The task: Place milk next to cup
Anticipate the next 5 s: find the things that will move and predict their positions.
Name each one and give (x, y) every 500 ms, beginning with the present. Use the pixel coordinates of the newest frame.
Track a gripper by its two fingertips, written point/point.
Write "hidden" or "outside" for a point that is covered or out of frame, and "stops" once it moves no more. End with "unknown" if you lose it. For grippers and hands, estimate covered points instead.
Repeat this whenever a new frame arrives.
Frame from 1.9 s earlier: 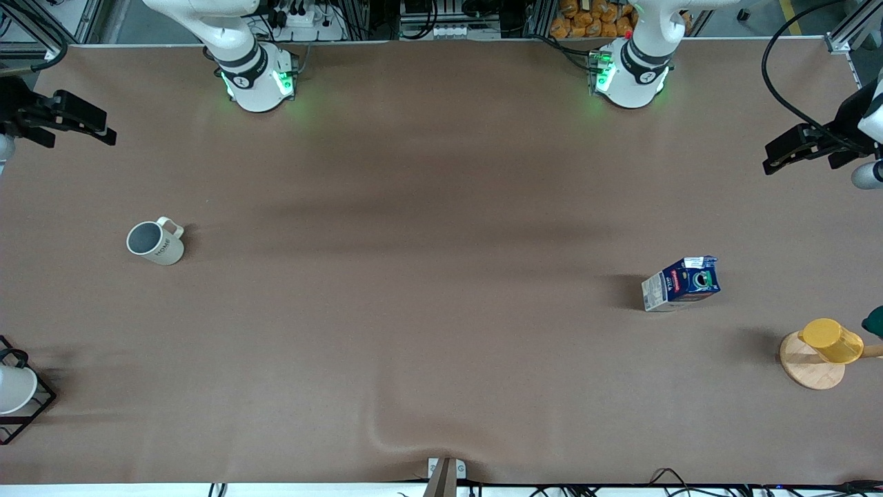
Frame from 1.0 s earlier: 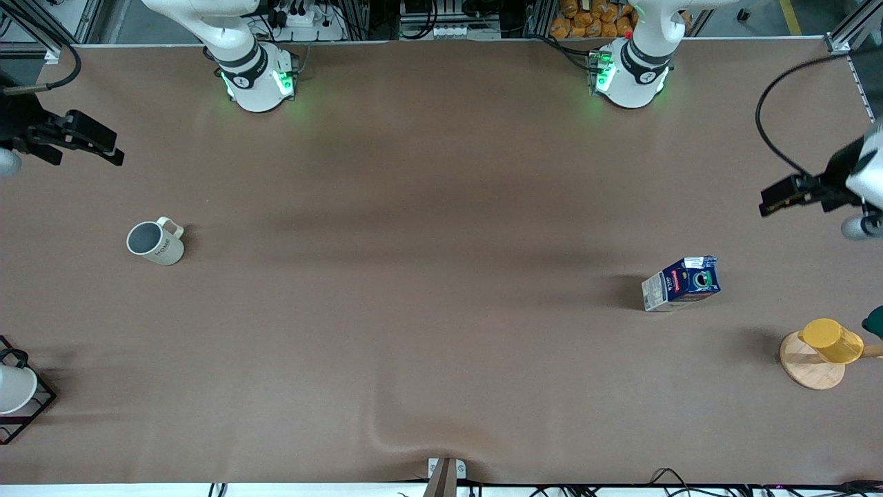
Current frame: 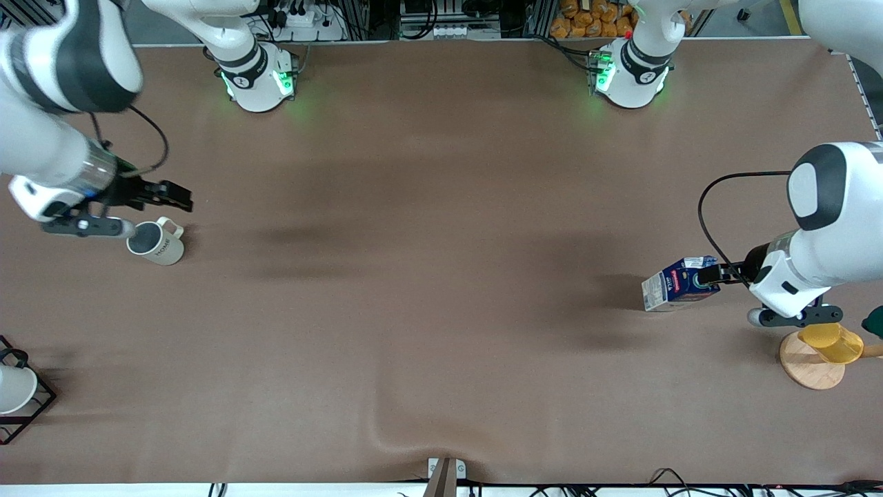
white mug: (156, 242) (156, 242) (156, 242) (157, 242) (158, 244) (171, 245) (255, 241) (362, 235) (428, 242) (434, 260) (435, 268)
robot's left gripper: (702, 280)/(747, 277) (686, 280)/(730, 277) (679, 279)/(721, 277) (681, 278)/(714, 277) (685, 279)/(706, 277) (684, 285)/(706, 284) (685, 288)/(707, 287) (694, 287)/(717, 286) (682, 285)/(704, 283) stops
robot's right gripper: (143, 205)/(188, 207) (109, 224)/(150, 229) (136, 243)/(171, 248) (149, 239)/(177, 243) (165, 241)/(166, 242) (165, 241)/(167, 241) (269, 236)/(271, 236) (383, 221)/(384, 221) (444, 237)/(446, 237) (434, 254)/(437, 256) (414, 246)/(436, 261)

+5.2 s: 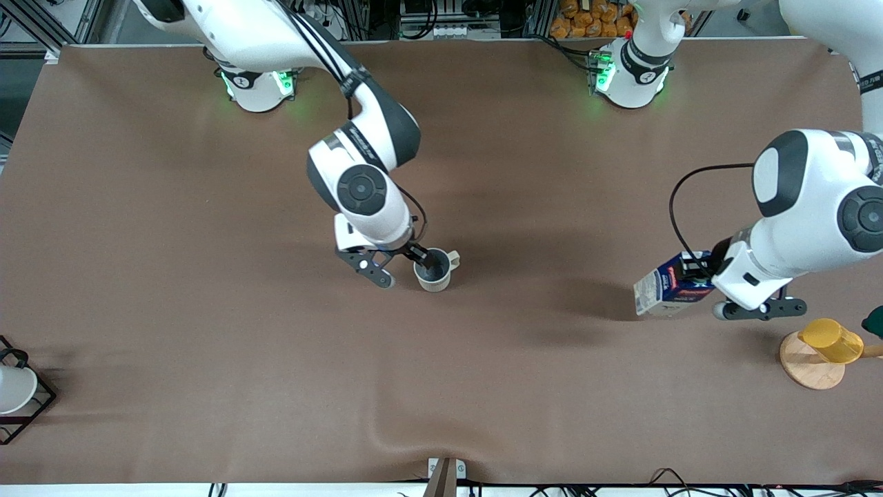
blue and white milk carton: (673, 284) (598, 241) (511, 191) (459, 173) (450, 193) (454, 209) (450, 214) (445, 219) (442, 222) stops
robot's left gripper: (680, 276)/(702, 275) (601, 226)/(624, 226) (503, 171)/(526, 169) (448, 156)/(469, 156) (438, 178)/(458, 177) (441, 196)/(461, 194) (437, 199)/(457, 197) (429, 203)/(449, 202) (431, 207)/(450, 206) (423, 208)/(456, 207) (414, 209)/(458, 208)
robot's right gripper: (391, 241)/(421, 261) (297, 247)/(339, 257) (187, 233)/(236, 234) (90, 182)/(145, 182) (66, 190)/(125, 191) (68, 196)/(127, 197) (58, 200)/(114, 203) (61, 201)/(116, 204) (67, 207)/(121, 210) (65, 207)/(120, 210) (59, 207)/(115, 211)

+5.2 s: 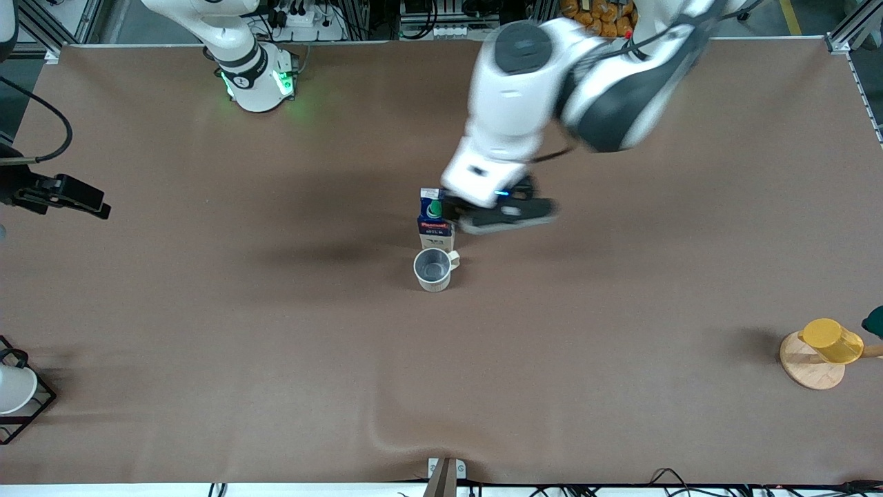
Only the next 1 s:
robot's left gripper: (455, 226)/(503, 219) (621, 254)/(673, 237) (726, 240)/(782, 225)
robot's right gripper: (49, 209)/(106, 213) (35, 201)/(94, 205) (28, 178)/(89, 182)

